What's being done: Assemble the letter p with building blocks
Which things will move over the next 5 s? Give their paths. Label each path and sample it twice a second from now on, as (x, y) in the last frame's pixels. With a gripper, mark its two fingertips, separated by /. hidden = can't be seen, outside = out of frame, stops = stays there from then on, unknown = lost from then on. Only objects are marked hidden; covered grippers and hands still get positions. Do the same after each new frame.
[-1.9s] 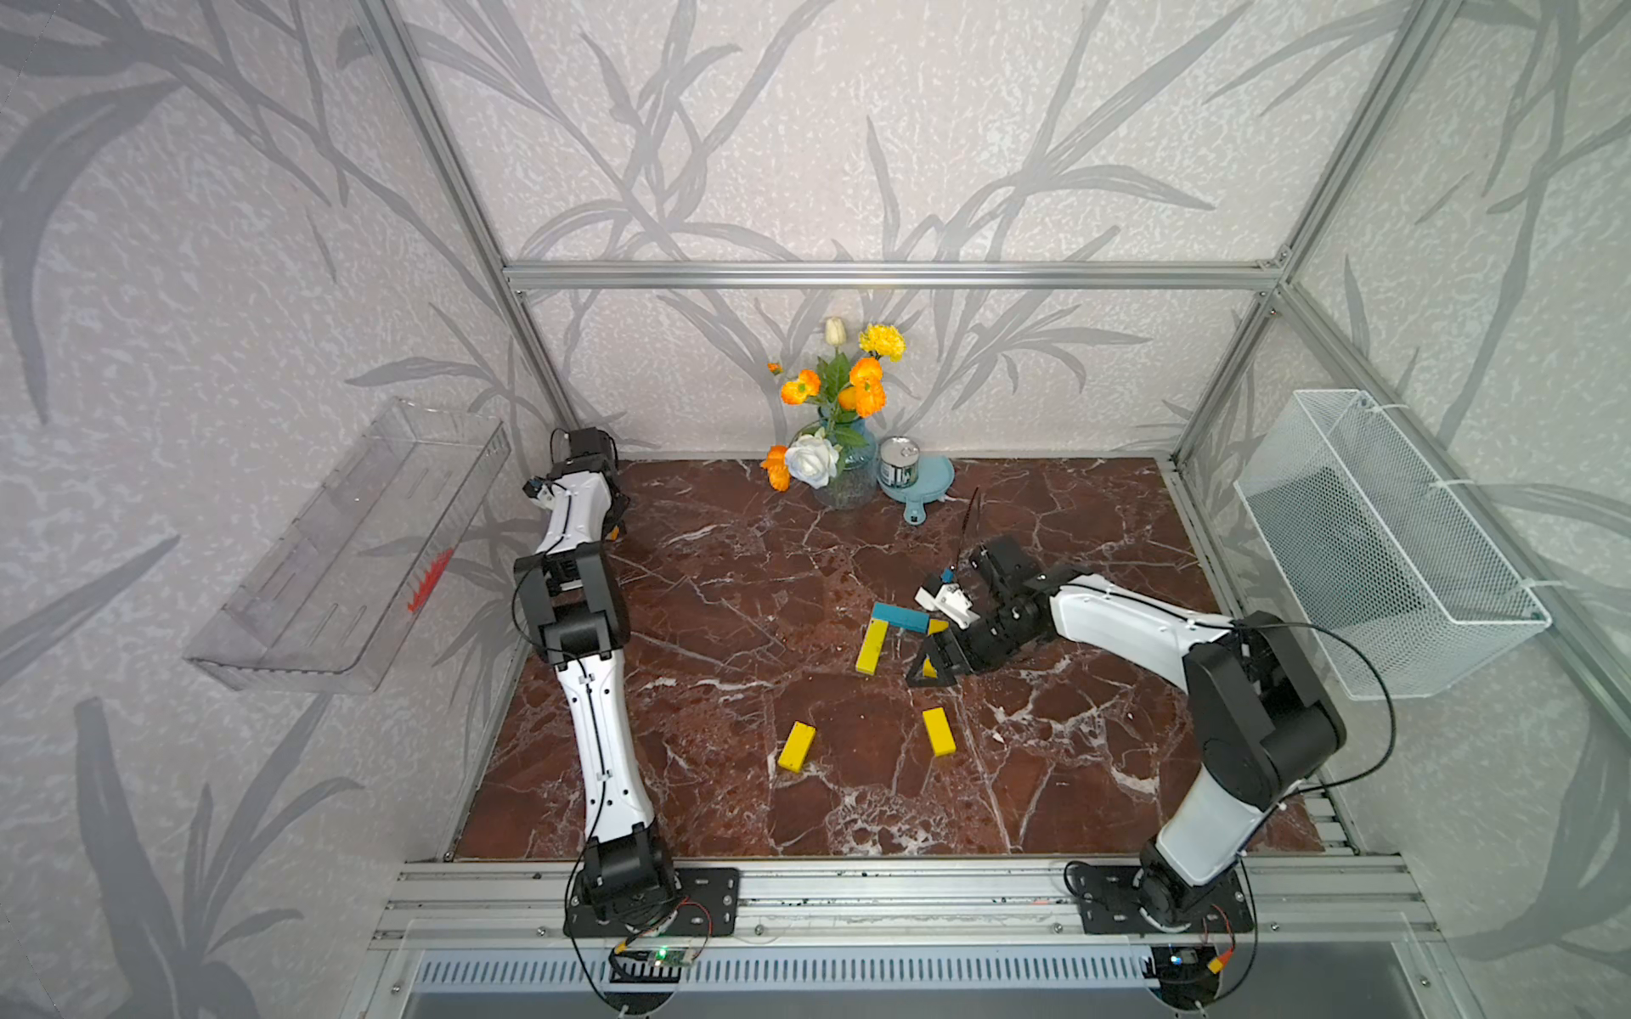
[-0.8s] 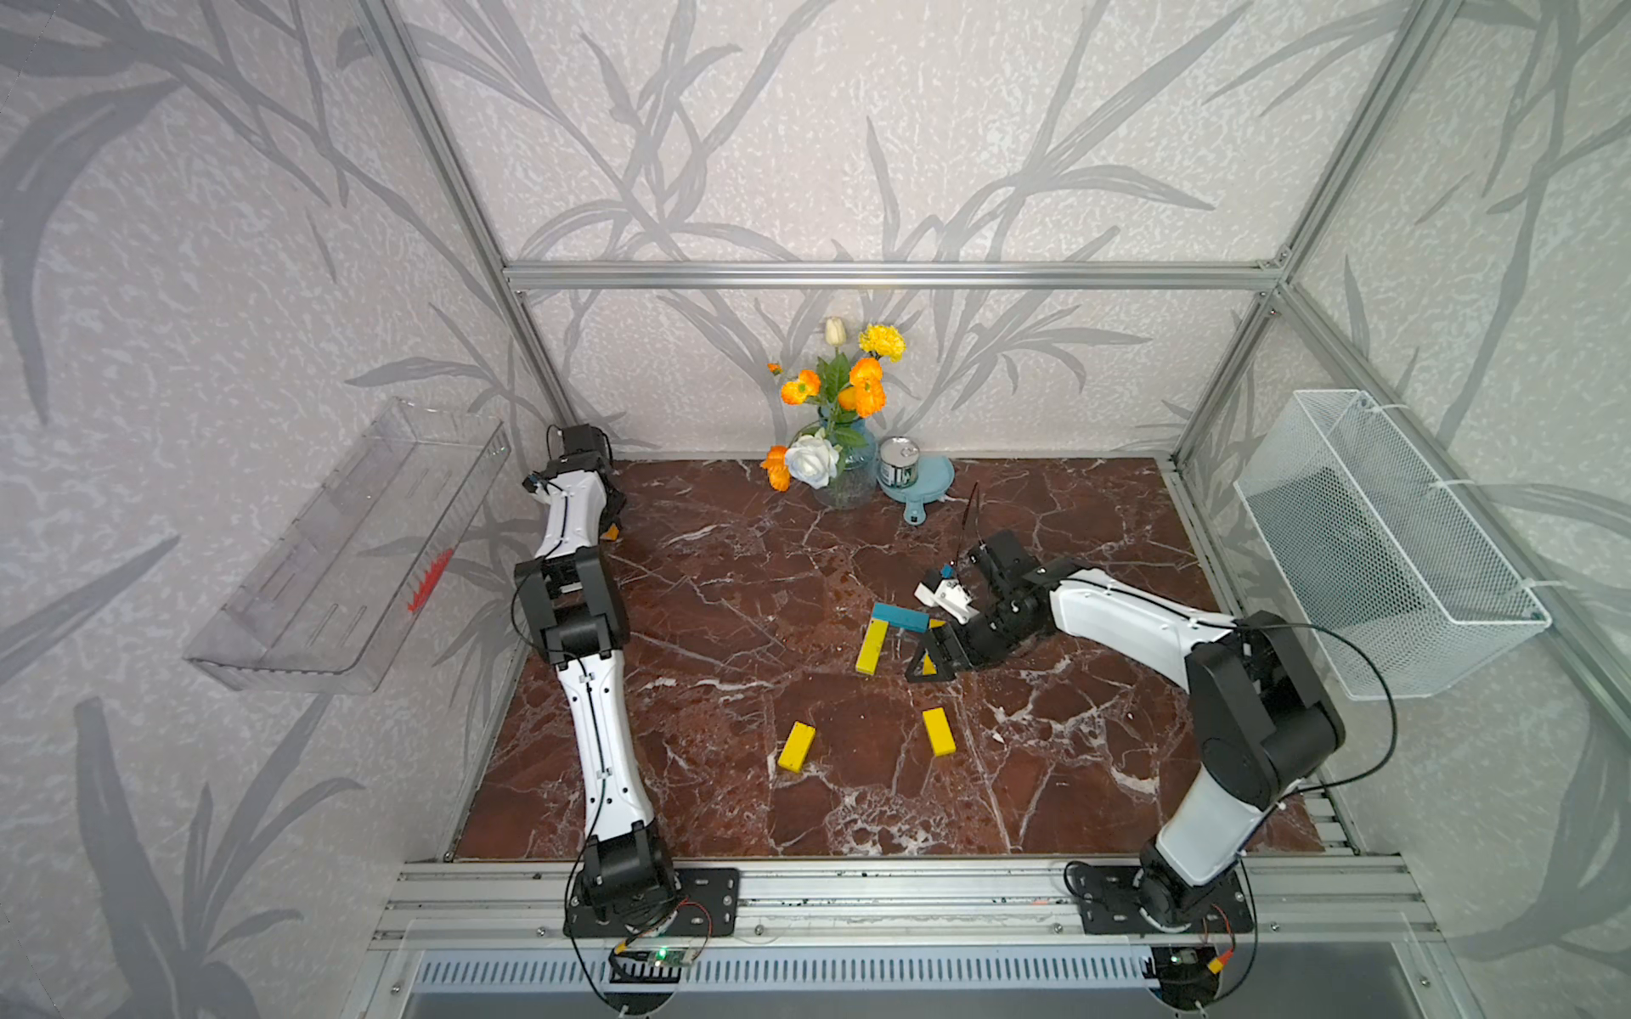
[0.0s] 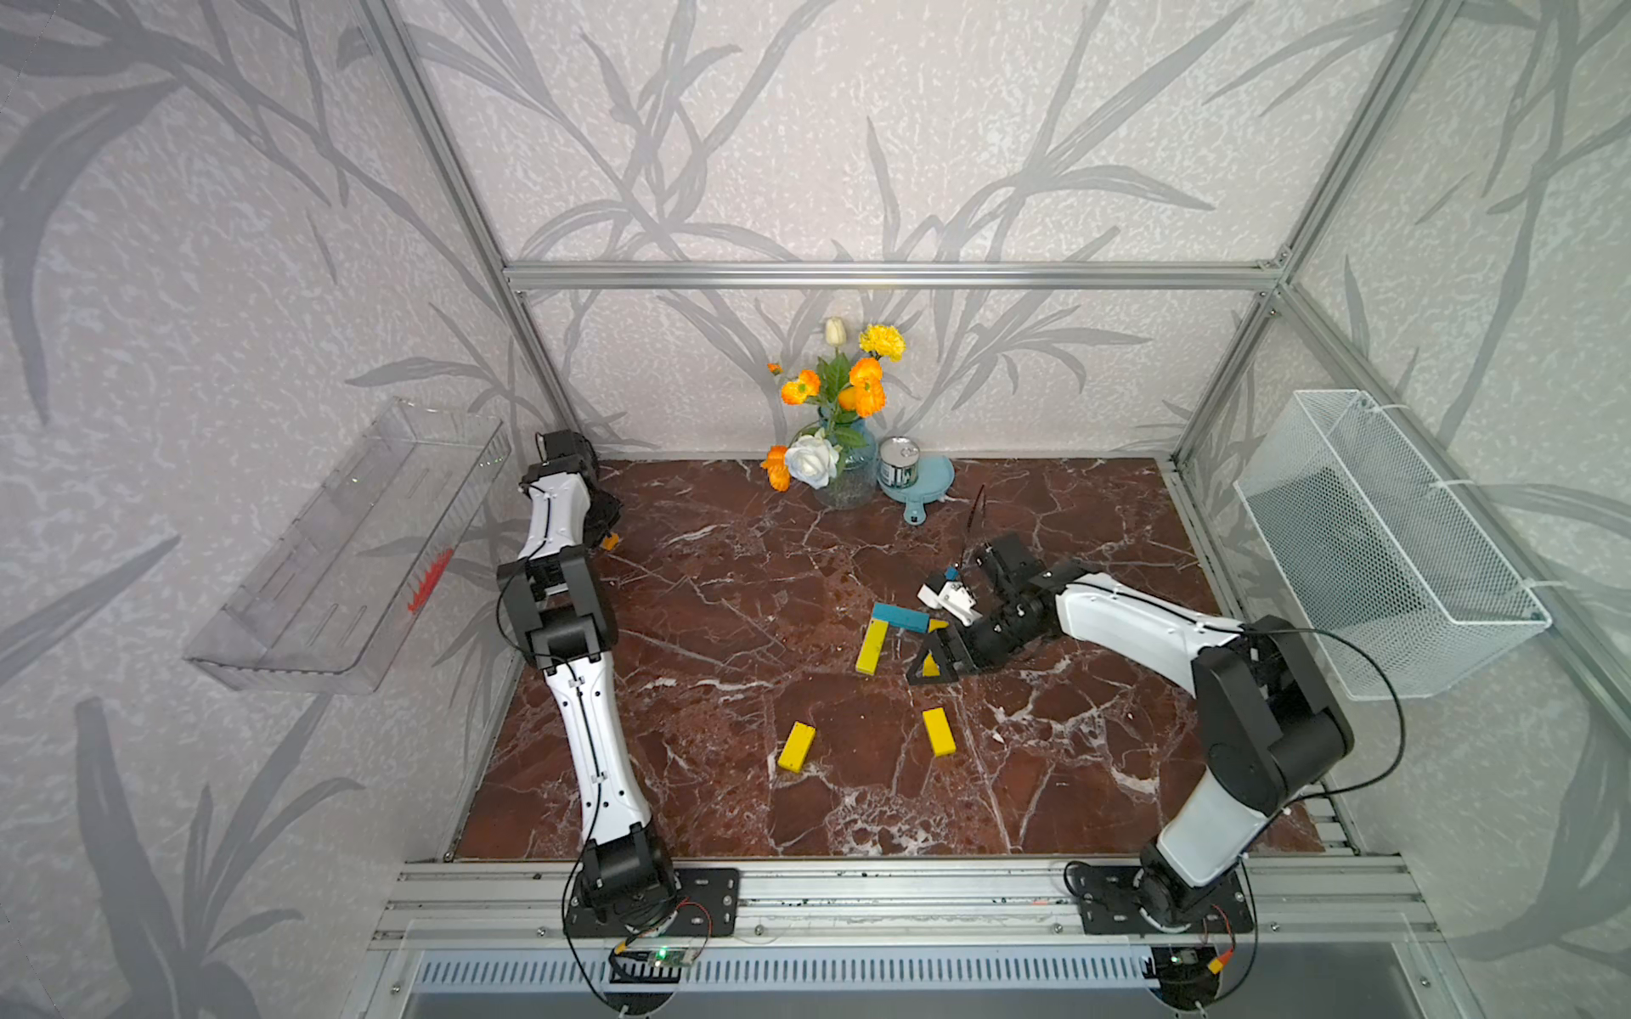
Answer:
orange block: (609, 532) (642, 553) (694, 584) (743, 613) (826, 624) (868, 628) (902, 652) (913, 664) stops
robot's left gripper: (597, 541)/(607, 528) (626, 565)/(636, 555) (697, 593)/(710, 587) (728, 609)/(743, 607) (817, 627)/(829, 632) (863, 628)/(871, 640) (896, 646)/(898, 660) (905, 658)/(905, 672) (904, 666)/(904, 680) stops
robot's right gripper: (909, 680)/(942, 674) (910, 674)/(943, 667) (919, 673)/(953, 664) (931, 673)/(968, 666) (971, 650)/(1013, 655) (980, 650)/(1021, 659) (999, 638)/(1045, 652) stops

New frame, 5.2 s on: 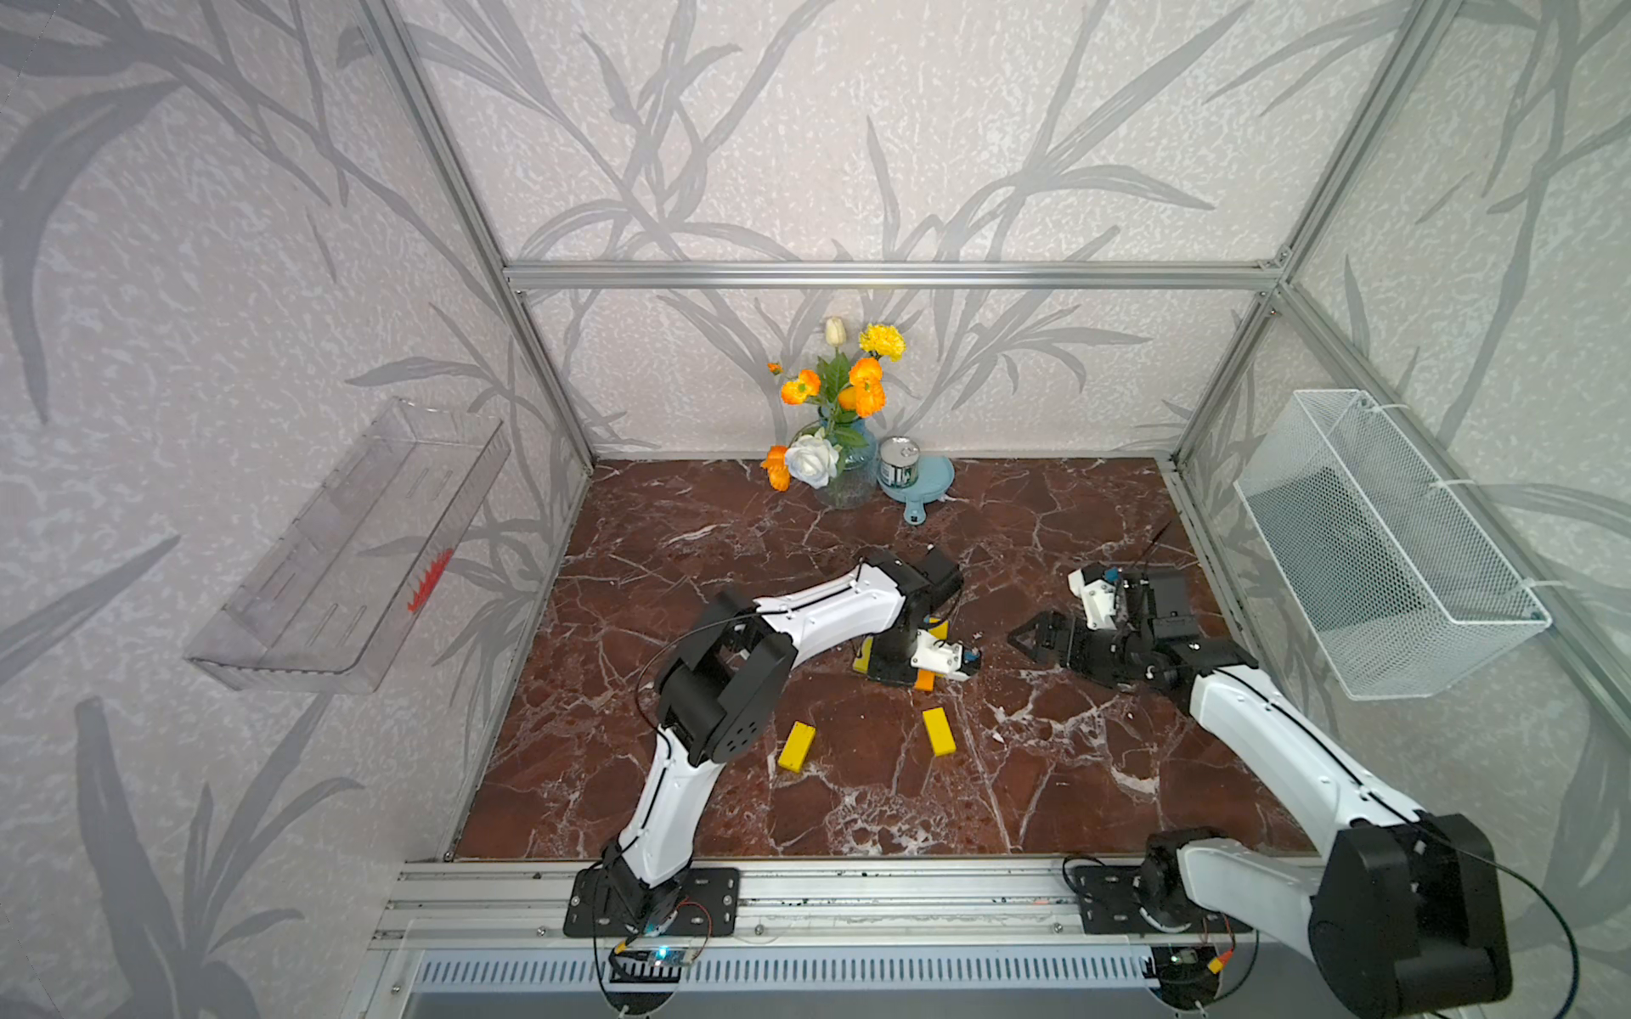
robot's left gripper: (900, 671)/(897, 686) (899, 671)/(896, 686) (904, 648)/(893, 707) (929, 538)/(947, 605) (766, 483)/(835, 507) (717, 522)/(789, 530) (729, 540)/(799, 548) (731, 541)/(800, 549) (732, 542)/(800, 550) (763, 616)/(824, 626) (785, 643)/(843, 656)
robot's right gripper: (1010, 638)/(1054, 657) (1010, 640)/(1053, 659) (1011, 639)/(1055, 658) (1014, 634)/(1058, 649) (923, 646)/(968, 647) (903, 659)/(953, 655) (902, 664)/(953, 660) (895, 663)/(946, 660) (894, 663)/(944, 661) (955, 598)/(1011, 599) (954, 632)/(1010, 634)

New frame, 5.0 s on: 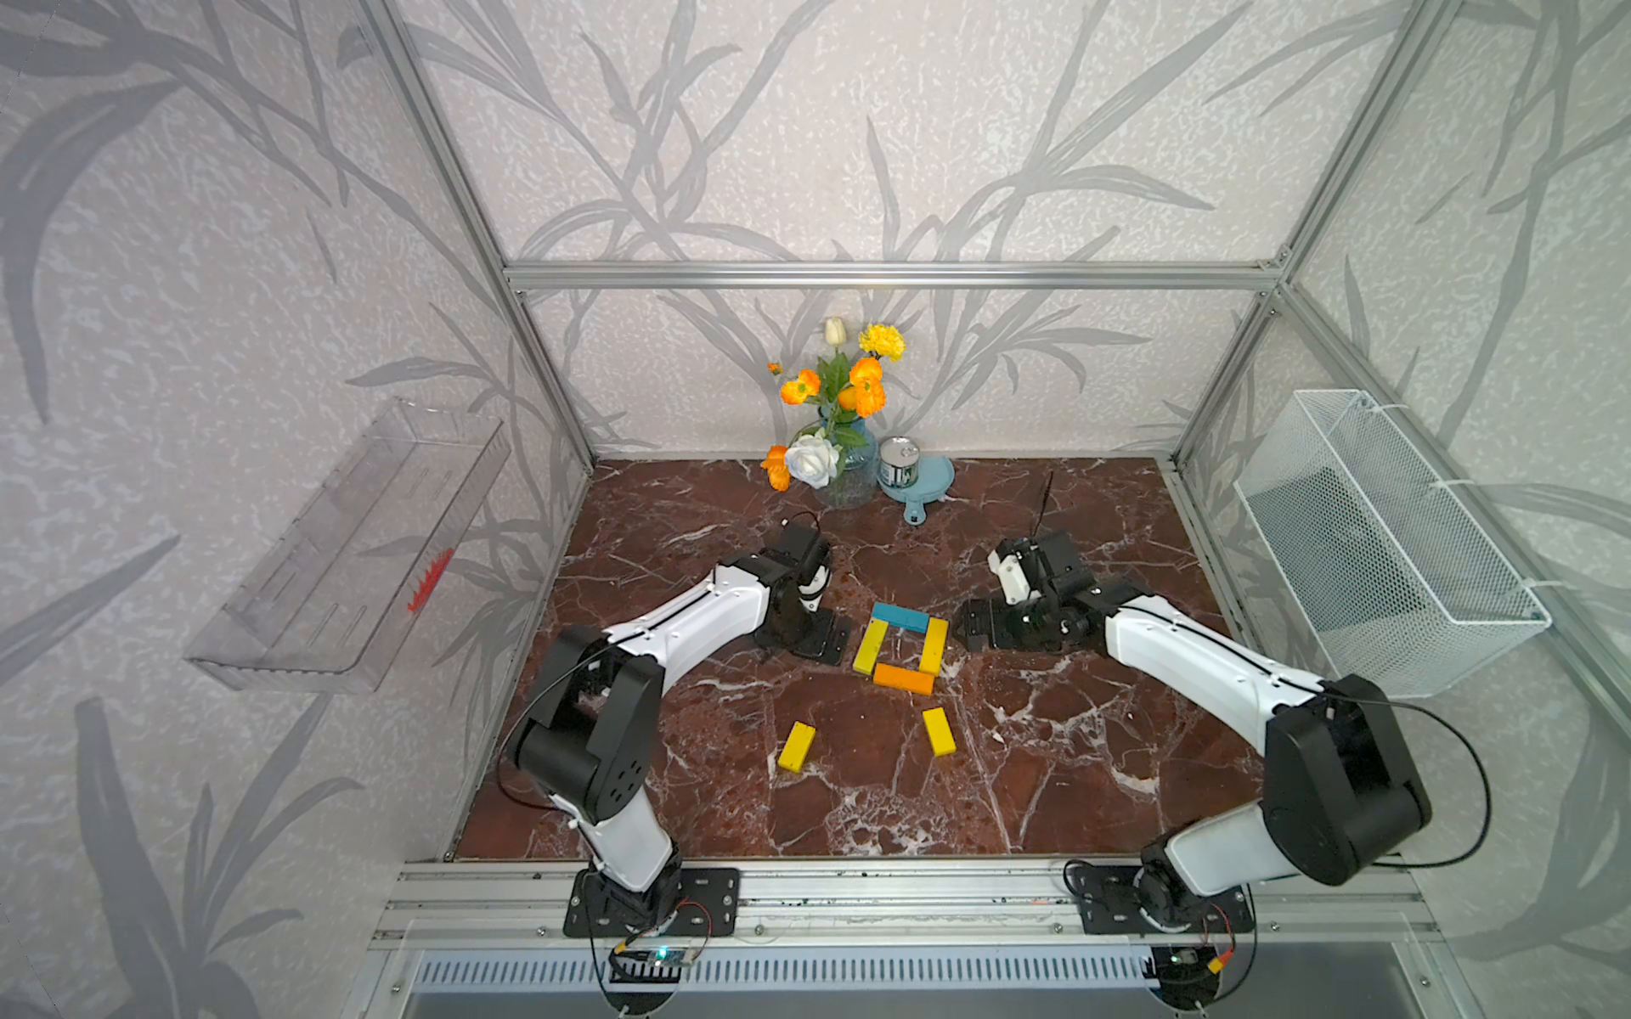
robot's left gripper: (785, 643)/(843, 656) (792, 638)/(848, 661) (788, 639)/(843, 664) (791, 640)/(846, 665) (795, 638)/(849, 665) (798, 638)/(853, 663) (795, 641)/(850, 667) (761, 591)/(826, 612) (706, 584)/(778, 593) stops
robot's right gripper: (954, 632)/(1010, 634) (954, 637)/(1009, 638) (954, 642)/(1009, 643) (955, 643)/(1010, 645) (955, 643)/(1010, 645) (956, 646)/(1011, 647) (955, 646)/(1010, 648) (925, 692)/(977, 669) (920, 739)/(972, 710) (927, 751)/(972, 727) (925, 745)/(953, 731)

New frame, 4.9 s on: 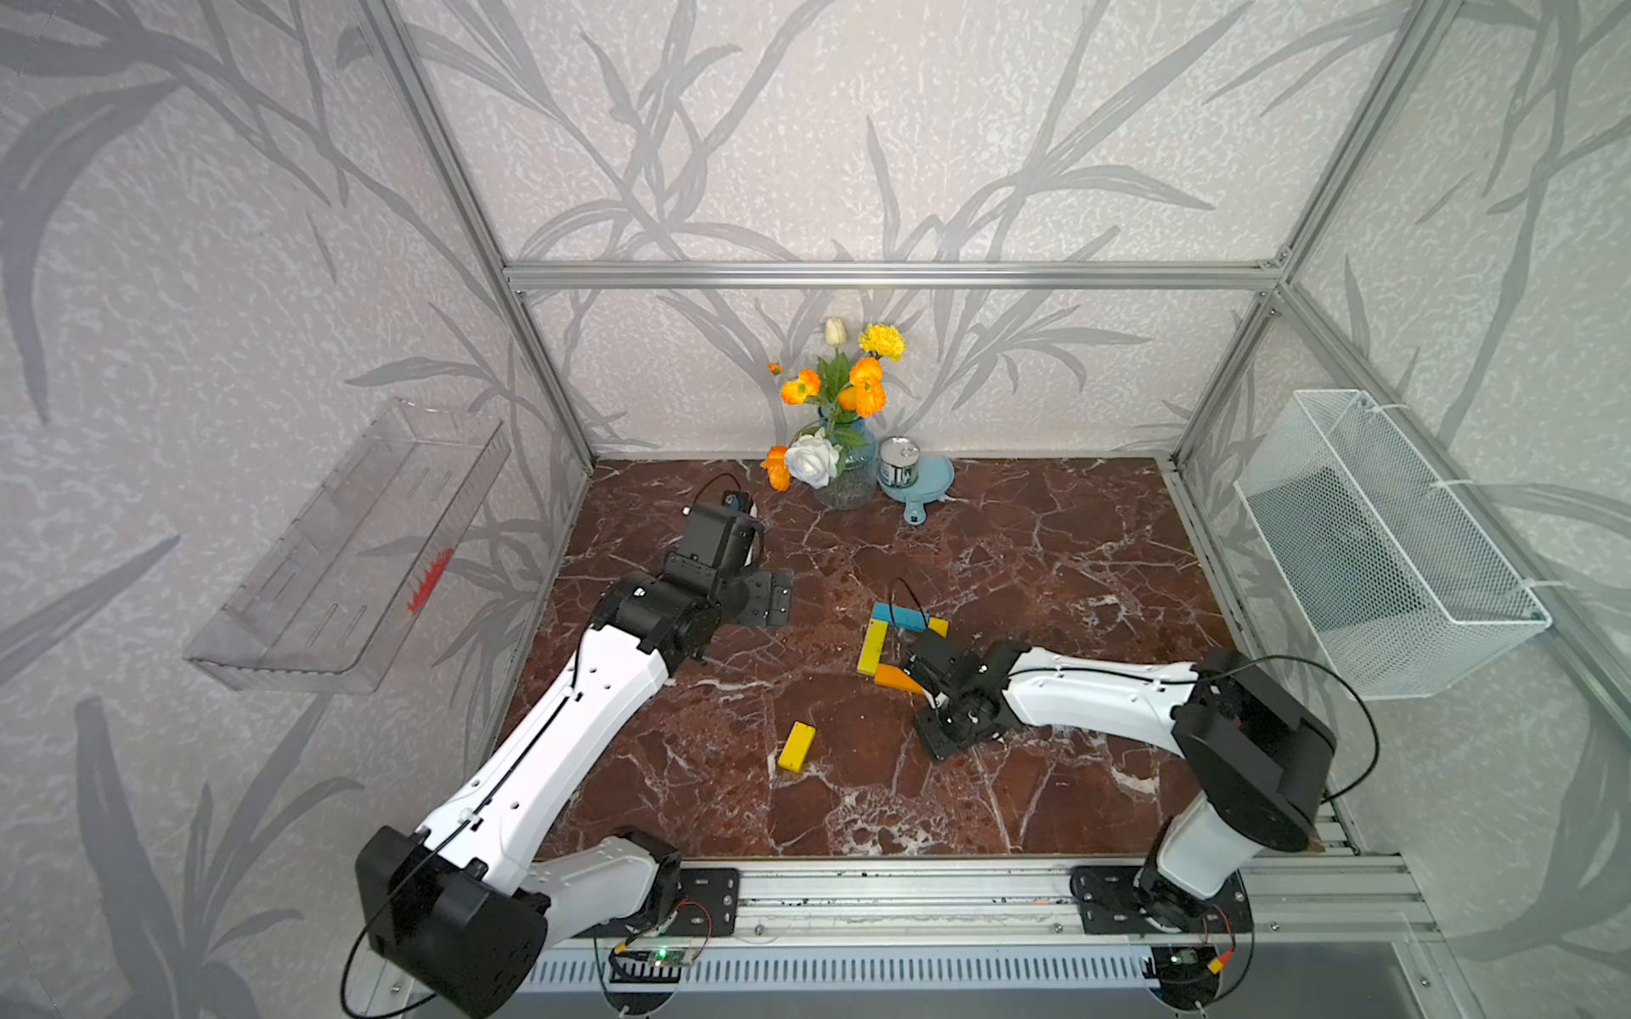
robot's left gripper: (711, 578)/(782, 587) (712, 578)/(783, 588) (704, 564)/(777, 573) (701, 558)/(775, 568) (700, 558)/(773, 568) (678, 554)/(754, 560) (682, 555)/(756, 560) (681, 554)/(755, 560) (683, 554)/(757, 561) (675, 559)/(750, 566) (724, 656)/(792, 670)
robot's right gripper: (924, 747)/(957, 730) (921, 744)/(939, 734) (869, 726)/(889, 720) (851, 746)/(871, 742) (855, 728)/(875, 728) (855, 706)/(875, 708) (858, 704)/(877, 706) (857, 703)/(876, 705) (841, 702)/(878, 706) (840, 695)/(883, 694) (993, 562)/(1044, 576)

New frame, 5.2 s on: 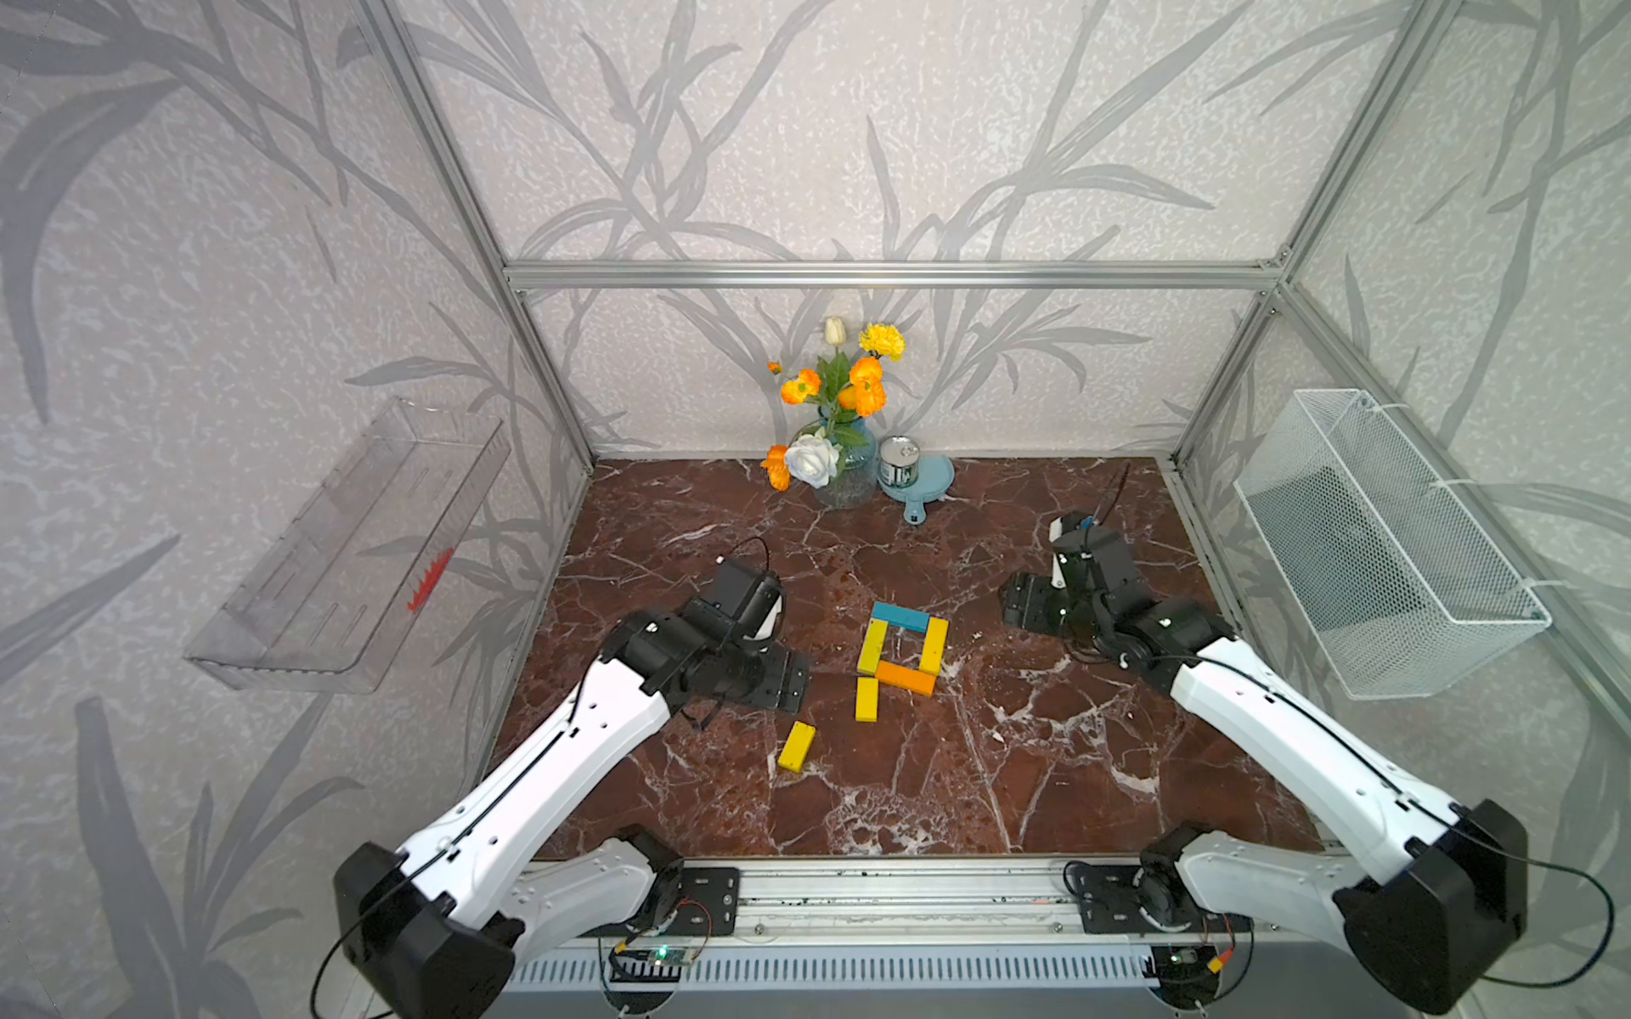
robot's left gripper: (741, 677)/(806, 688) (746, 728)/(806, 734) (751, 749)/(806, 753) (767, 759)/(819, 768) (784, 760)/(816, 766) (796, 759)/(815, 762) (826, 754)/(846, 756) (853, 761)/(872, 763) (859, 755)/(878, 757) (835, 752)/(875, 754) (839, 754)/(873, 756)
robot's right gripper: (1000, 592)/(1051, 601) (975, 615)/(1020, 620) (972, 620)/(1016, 626) (975, 626)/(1019, 633) (975, 629)/(1019, 636) (973, 631)/(1017, 637) (971, 634)/(1015, 641) (973, 641)/(1017, 648) stops

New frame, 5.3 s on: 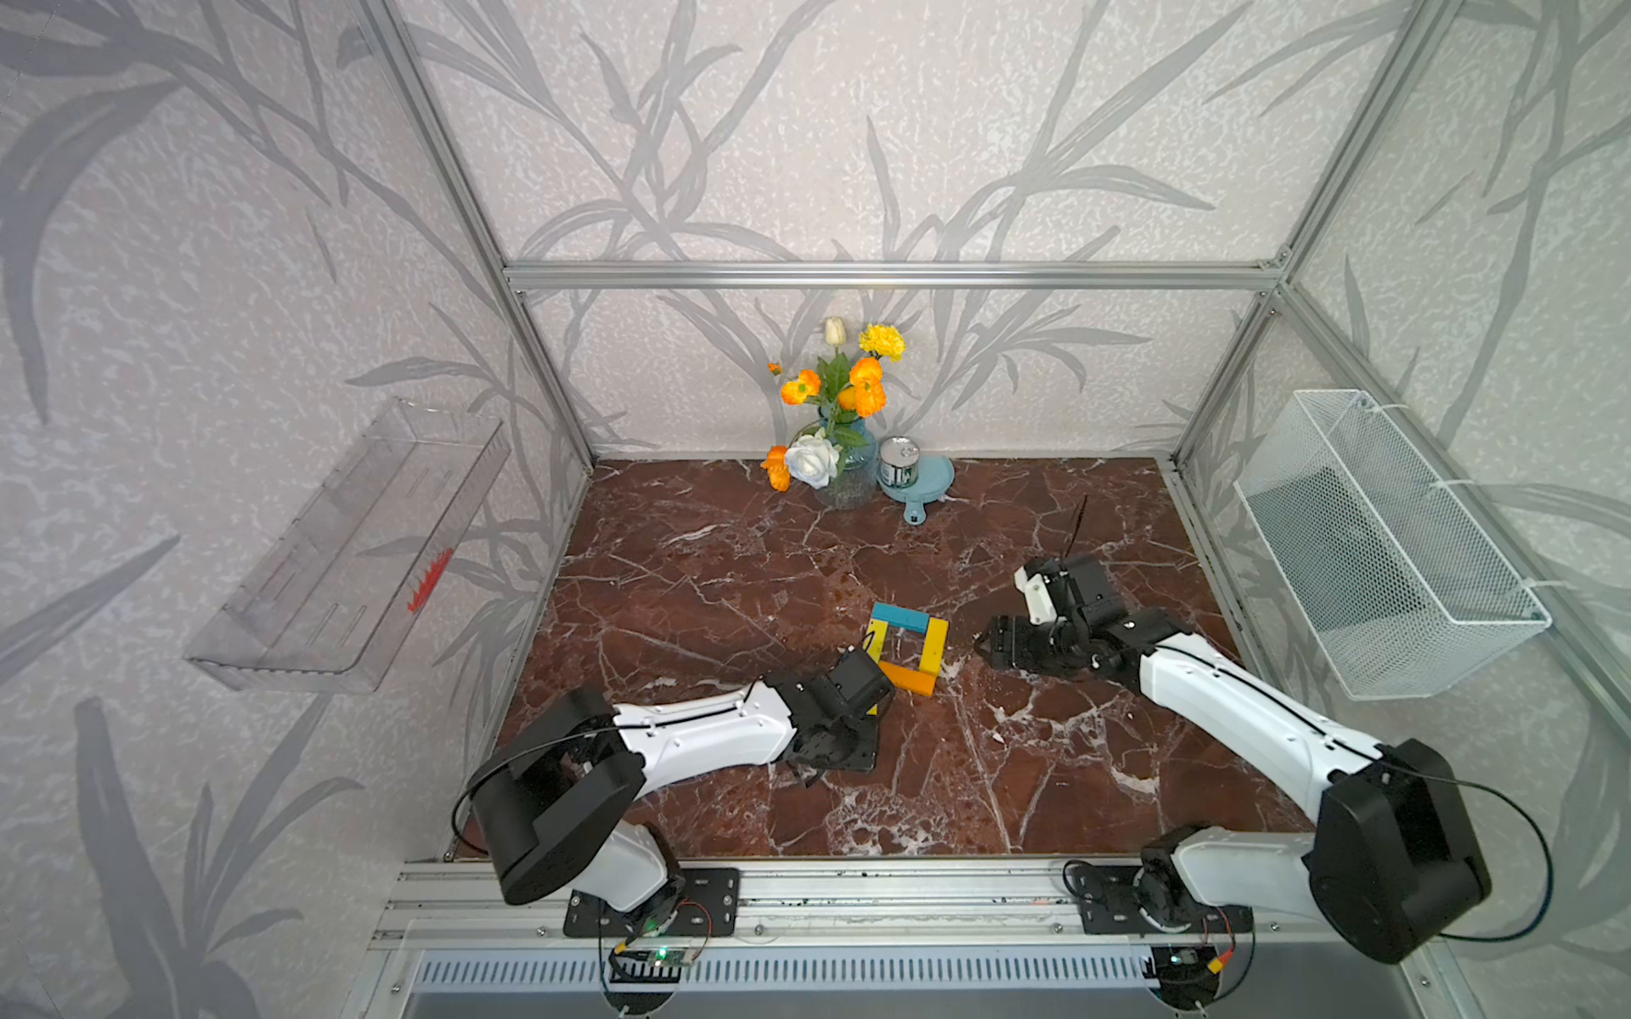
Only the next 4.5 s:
robot's left gripper: (846, 753)/(872, 755) (848, 757)/(868, 759) (829, 743)/(874, 749) (741, 609)/(810, 602) (718, 599)/(792, 594) stops
robot's right gripper: (976, 647)/(1020, 654) (975, 647)/(1018, 654) (977, 646)/(1020, 653) (963, 650)/(1008, 653) (953, 636)/(998, 637) (952, 640)/(997, 640) (945, 628)/(989, 628) (946, 628)/(990, 628) (932, 681)/(979, 671) (930, 712)/(977, 701)

